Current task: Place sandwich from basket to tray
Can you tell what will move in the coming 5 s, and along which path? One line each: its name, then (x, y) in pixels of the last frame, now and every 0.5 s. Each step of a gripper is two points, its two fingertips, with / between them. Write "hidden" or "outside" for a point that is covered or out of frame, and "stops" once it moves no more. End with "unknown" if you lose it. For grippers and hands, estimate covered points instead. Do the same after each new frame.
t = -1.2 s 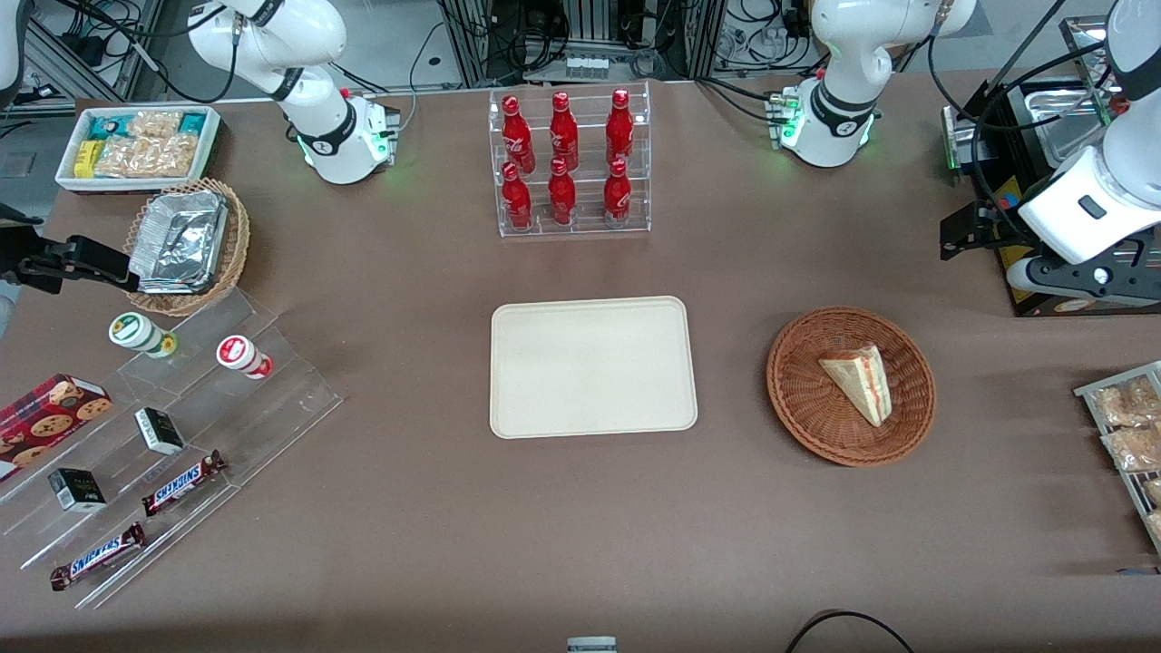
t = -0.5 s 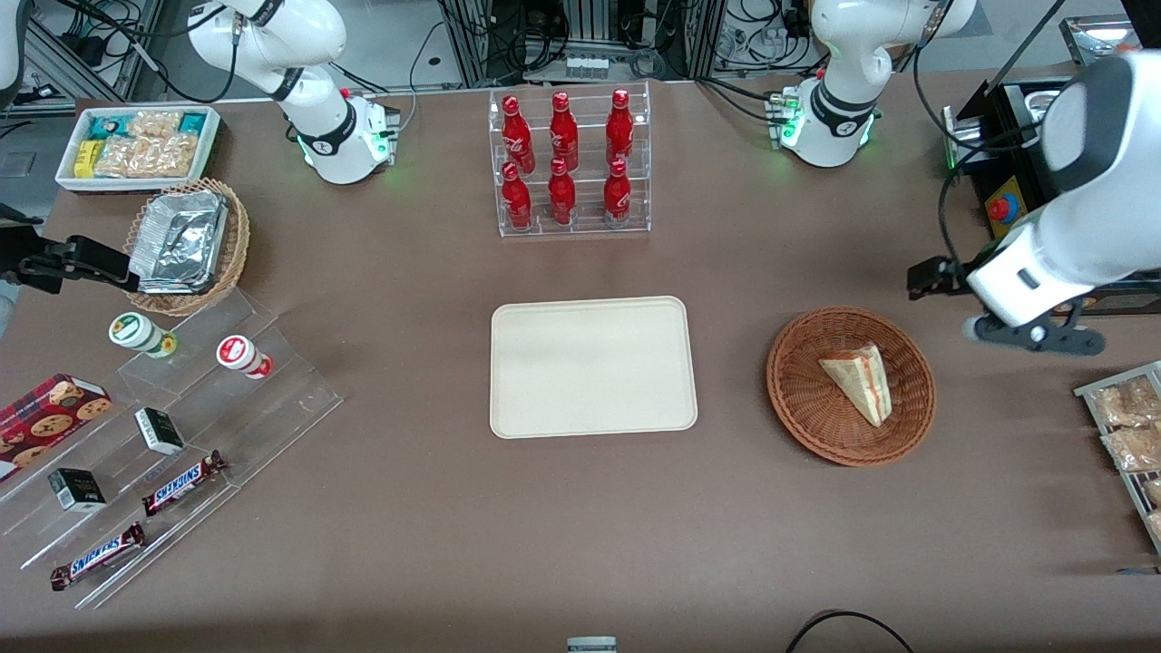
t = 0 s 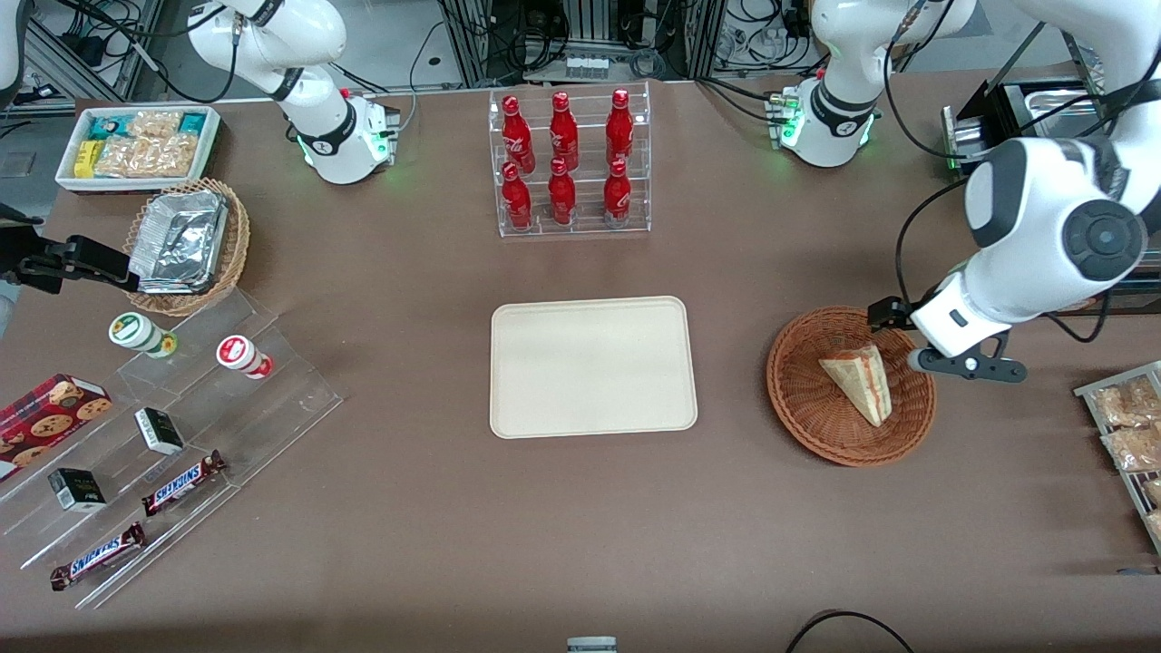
wrapped triangular sandwich: (862, 383) (862, 383) (862, 383) (862, 383) (862, 383) (872, 376) (813, 374) (729, 369) (643, 363) (607, 363) (595, 365)
gripper: (876, 329)/(935, 337) (859, 350)/(911, 344) (863, 368)/(900, 337) (849, 376)/(882, 344) (847, 375)/(870, 354) (867, 360)/(876, 352) (815, 355)/(822, 351) (711, 357)/(719, 354) (634, 342)/(641, 340) (597, 340)/(605, 338) (586, 344)/(598, 340)

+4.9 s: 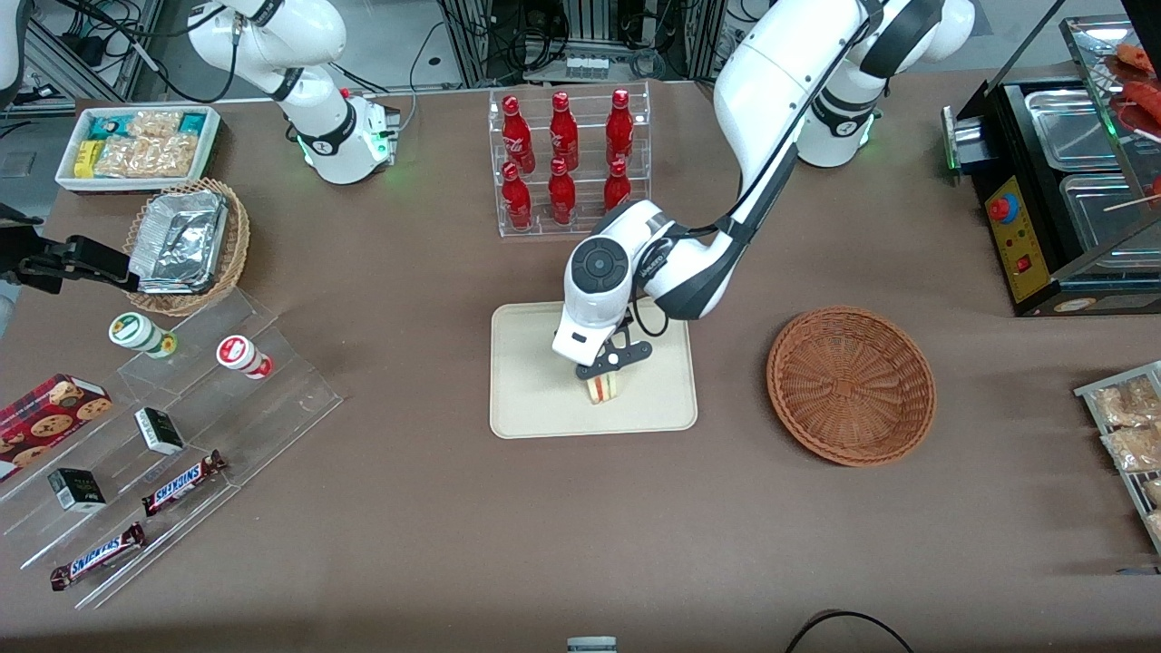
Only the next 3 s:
gripper: (588, 343)/(597, 340) (570, 355)/(609, 340) (585, 357)/(636, 342) (680, 364)/(737, 356) (803, 362)/(866, 363) (859, 338)/(925, 341) (929, 265)/(1000, 270)

